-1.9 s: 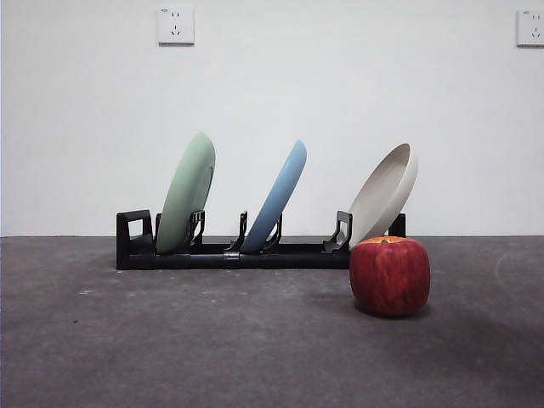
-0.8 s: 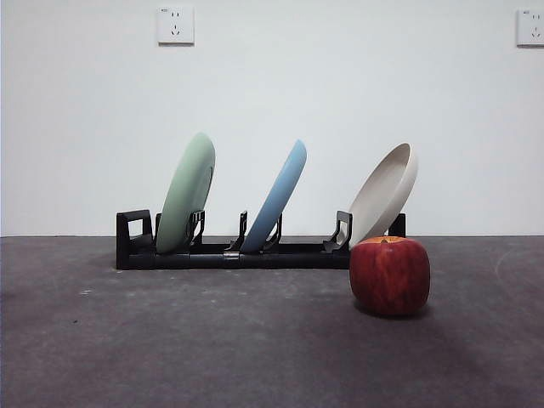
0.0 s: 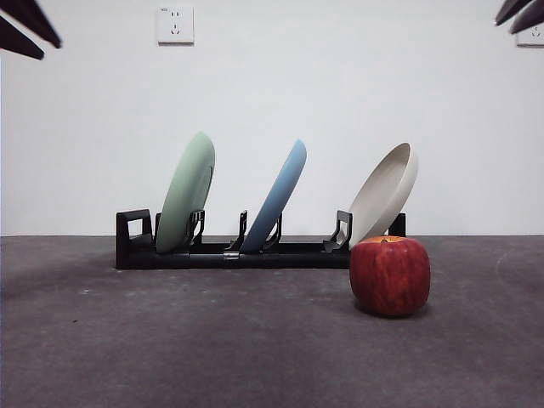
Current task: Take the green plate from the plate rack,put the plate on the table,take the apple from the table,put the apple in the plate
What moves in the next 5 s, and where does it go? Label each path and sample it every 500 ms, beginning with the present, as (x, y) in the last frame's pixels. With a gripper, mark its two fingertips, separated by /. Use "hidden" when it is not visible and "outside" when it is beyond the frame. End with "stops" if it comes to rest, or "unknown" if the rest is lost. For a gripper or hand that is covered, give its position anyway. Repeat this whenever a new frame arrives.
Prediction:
green plate: (185, 193) (185, 193) (185, 193) (186, 192) (187, 134) (157, 40) (178, 86) (203, 249) (212, 306) stops
left gripper: (43, 58)/(60, 47) (118, 86)/(148, 63) (176, 146)/(203, 130) (196, 142)/(205, 138) (205, 81)/(211, 81) outside (234, 33)/(240, 35) (261, 252)/(266, 263) (228, 128)/(277, 138) outside outside
right gripper: (496, 25)/(510, 33) (478, 19)/(525, 47) (479, 23)/(527, 52) (484, 30)/(532, 58) (487, 34)/(536, 63) (487, 35)/(536, 64) (486, 34)/(535, 62) (485, 33)/(534, 61) (427, 35)/(491, 80) (361, 166)/(431, 179) (361, 297)/(425, 284)

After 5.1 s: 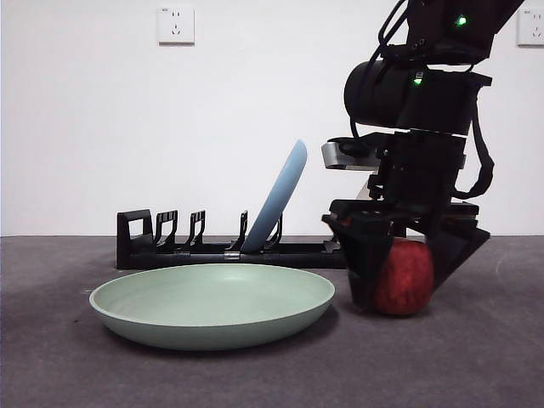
red apple: (395, 276) (356, 184) (228, 189) (228, 274) (223, 274) stops
left gripper: outside outside outside outside outside outside outside outside (119, 32)/(125, 26) (52, 107)/(58, 100) outside
right gripper: (364, 310)/(428, 296) (317, 210)/(384, 196) (184, 218)/(254, 204) (190, 315)/(262, 288) (187, 317)/(270, 293) (201, 174)/(277, 174) (280, 0)/(334, 6) outside (395, 49)/(399, 54) (405, 129)/(409, 135) (409, 160)/(413, 167)

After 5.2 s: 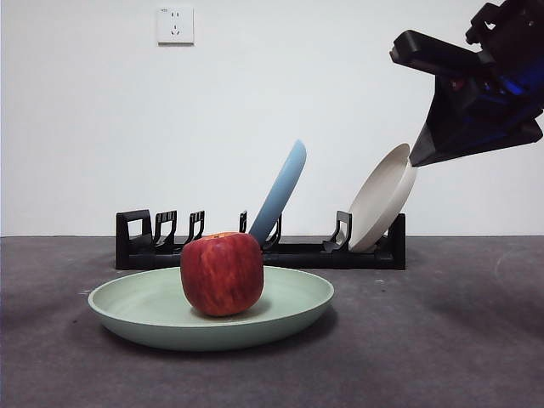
right gripper: (409, 160)/(413, 167) (410, 160)/(414, 167) (410, 160)/(414, 167) (432, 150)/(436, 156) (507, 115)/(511, 122) outside outside outside outside outside outside

